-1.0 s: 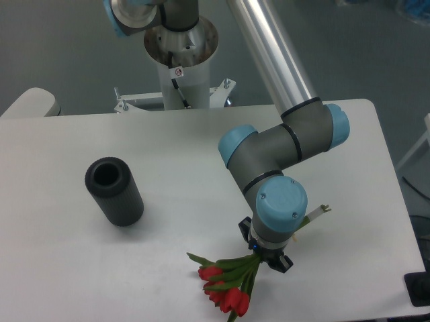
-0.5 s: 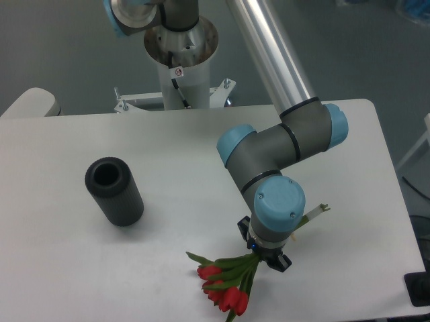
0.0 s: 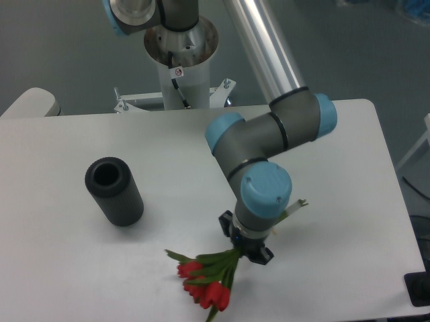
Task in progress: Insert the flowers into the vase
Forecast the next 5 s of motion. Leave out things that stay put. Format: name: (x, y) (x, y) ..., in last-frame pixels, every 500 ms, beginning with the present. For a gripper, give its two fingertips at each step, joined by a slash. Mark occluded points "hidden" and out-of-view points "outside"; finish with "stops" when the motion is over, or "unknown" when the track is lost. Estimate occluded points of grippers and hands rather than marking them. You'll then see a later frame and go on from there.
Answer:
red tulip bouquet: (222, 268) (147, 253) (66, 223) (39, 153) (36, 123) (42, 134) (59, 157) (82, 174) (85, 175) (75, 172) (73, 172)
gripper: (239, 249)/(239, 249) (179, 245)/(179, 245) (99, 219)/(99, 219) (55, 167)/(55, 167) (46, 143)/(46, 143) (55, 155)/(55, 155) (72, 180)/(69, 174) (106, 196)/(97, 177) (129, 194)/(109, 159) (159, 194)/(133, 160) (251, 222)/(219, 195)

